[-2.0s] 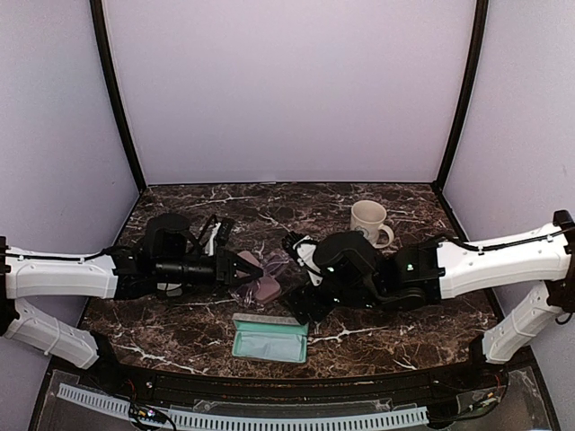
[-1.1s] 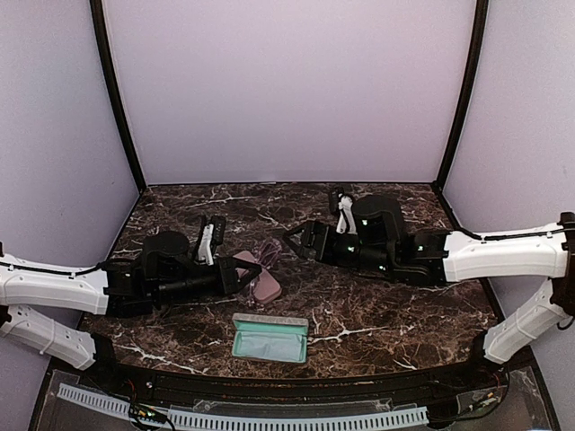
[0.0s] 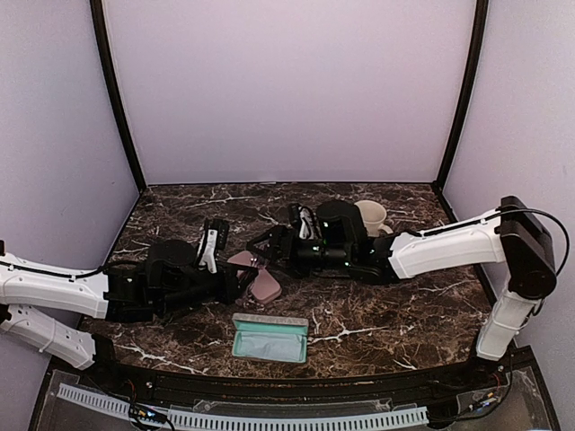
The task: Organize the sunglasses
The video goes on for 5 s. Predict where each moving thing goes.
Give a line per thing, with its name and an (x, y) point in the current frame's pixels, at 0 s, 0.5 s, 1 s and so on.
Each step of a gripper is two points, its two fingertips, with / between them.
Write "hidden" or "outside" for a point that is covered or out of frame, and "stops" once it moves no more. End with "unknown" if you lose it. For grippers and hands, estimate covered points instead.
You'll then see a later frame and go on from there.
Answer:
clear pink sunglasses with purple lenses: (252, 279) (251, 278) (251, 276) (251, 275) (256, 279) (261, 284) (267, 289) (274, 292) stops
robot's left gripper: (251, 270)/(256, 271) (251, 274)/(256, 275) (250, 275)/(256, 276) (248, 270)/(254, 271) (249, 266)/(255, 268) (246, 267)/(259, 271) (243, 263)/(271, 274) (251, 277)/(264, 289) (266, 293)/(270, 301) (276, 295)/(277, 299) (274, 290)/(275, 293)
robot's right gripper: (249, 246)/(267, 261) (250, 251)/(265, 263) (252, 249)/(267, 261) (249, 250)/(267, 264) (250, 248)/(263, 259) (251, 249)/(262, 257) (260, 262)/(272, 265) (258, 267)/(265, 265) (256, 267)/(259, 265) (254, 264)/(256, 262) (254, 269)/(256, 268)

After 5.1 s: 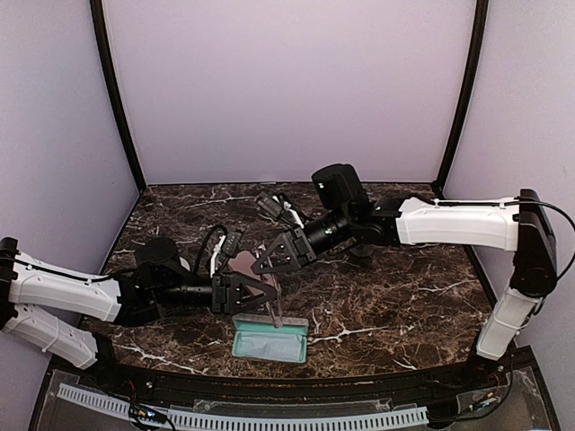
clear pink sunglasses with purple lenses: (271, 293) (271, 294) (264, 288) (257, 281) (253, 275) (250, 271) (245, 268) (243, 266) (242, 273) (240, 295) (232, 298)
robot's left gripper: (274, 291)/(275, 294) (273, 289)/(275, 290) (269, 287)/(271, 288) (260, 281)/(263, 281) (250, 276)/(251, 275) (250, 271)/(251, 270) (248, 268)/(249, 268) (248, 263)/(249, 262) (246, 263)/(251, 259) (238, 266)/(244, 262) (205, 278)/(228, 275)
robot's right gripper: (254, 271)/(256, 269) (255, 276)/(257, 273) (254, 277)/(259, 275) (256, 271)/(269, 269) (266, 256)/(286, 247) (255, 305)/(283, 278) (247, 303)/(277, 271) (256, 288)/(275, 270) (268, 284)/(279, 272) (294, 279)/(304, 271) (282, 265)/(298, 255)

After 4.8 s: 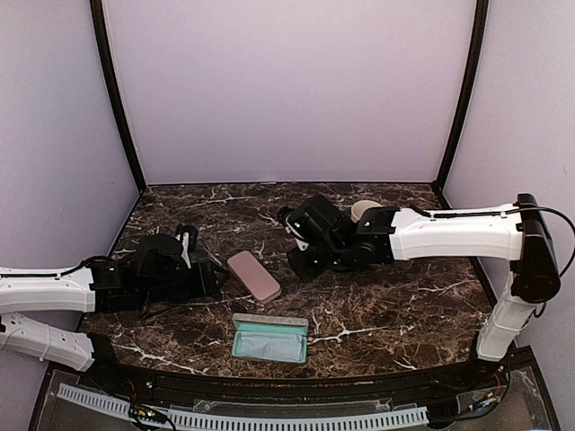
robot's left gripper: (212, 277)/(229, 274) (206, 291)/(234, 285) (212, 305)/(240, 294) (225, 303)/(249, 291) (231, 296)/(244, 289) (227, 290)/(232, 288) (226, 288)/(227, 288) (223, 285)/(235, 284) (229, 281)/(241, 281) (229, 279)/(232, 279) (226, 274)/(228, 275)
robot's right gripper: (290, 264)/(304, 255) (282, 266)/(303, 254) (285, 268)/(305, 257) (289, 273)/(308, 263) stops

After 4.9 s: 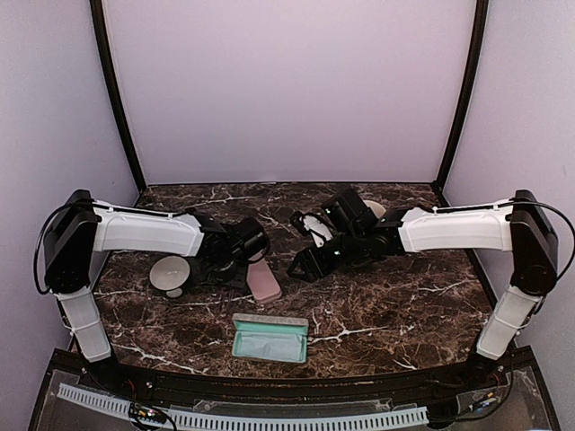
clear pink sunglasses with purple lenses: (227, 294) (233, 300) (270, 310) (280, 338) (277, 335) (274, 338) (273, 339) (272, 342) stops
robot's left gripper: (225, 279)/(228, 280) (232, 278)/(235, 279) (261, 301)/(263, 304) (286, 338)/(287, 341) (291, 333)/(291, 336) (284, 334)/(284, 337) (285, 336)/(285, 338) (284, 340)/(283, 346) (281, 339)/(281, 351) (260, 324)/(270, 348) (234, 332)/(246, 347)
robot's right gripper: (290, 273)/(306, 264) (300, 260)/(316, 255) (319, 252)/(335, 249) (328, 261)/(344, 258) (325, 261)/(340, 258) (324, 264)/(339, 261) (324, 264)/(338, 262) (323, 264)/(338, 262) (323, 265)/(338, 263) (322, 312)/(336, 307) (309, 358)/(323, 353)

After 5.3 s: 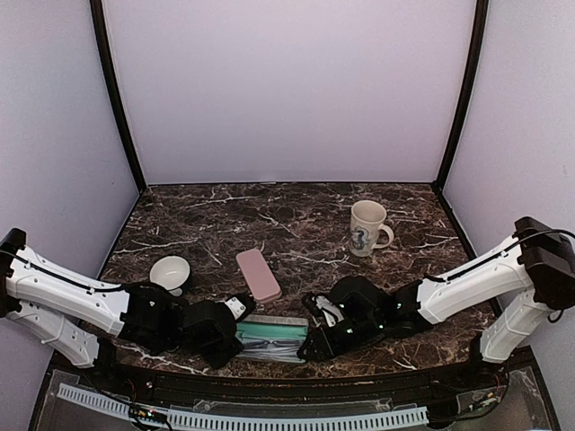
clear pink sunglasses with purple lenses: (270, 345) (268, 344) (266, 343) (264, 342) (264, 342) (263, 342) (262, 342) (261, 341) stops
robot's left gripper: (229, 334)/(242, 347) (228, 337)/(241, 349) (226, 340)/(239, 350) (225, 338)/(235, 345) (224, 335)/(239, 345) (229, 338)/(235, 342) (233, 338)/(236, 340) (234, 344)/(235, 345) (228, 343)/(237, 350) (223, 331)/(237, 338) (222, 331)/(236, 336)
robot's right gripper: (299, 356)/(310, 352) (298, 355)/(304, 353) (292, 356)/(298, 353) (292, 356)/(298, 353) (301, 354)/(307, 351) (291, 357)/(297, 353) (287, 358)/(292, 355) stops

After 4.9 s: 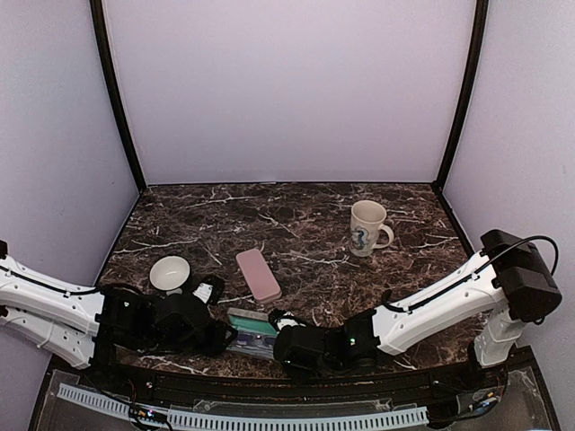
robot's left gripper: (222, 328)/(236, 333) (226, 333)/(237, 337) (230, 338)/(237, 341) (232, 337)/(238, 340) (229, 331)/(238, 336) (219, 336)/(244, 349) (213, 342)/(234, 355) (222, 343)/(235, 351) (224, 345)/(232, 349) (231, 346)/(235, 348) (220, 338)/(238, 349)
robot's right gripper: (286, 358)/(289, 356) (286, 358)/(290, 355) (288, 359)/(294, 355) (292, 359)/(297, 356) (291, 359)/(294, 356) (291, 358)/(294, 357) (290, 358)/(293, 357) (290, 358)/(293, 356) (289, 359)/(292, 357) (285, 362)/(293, 356) (288, 362)/(308, 349)

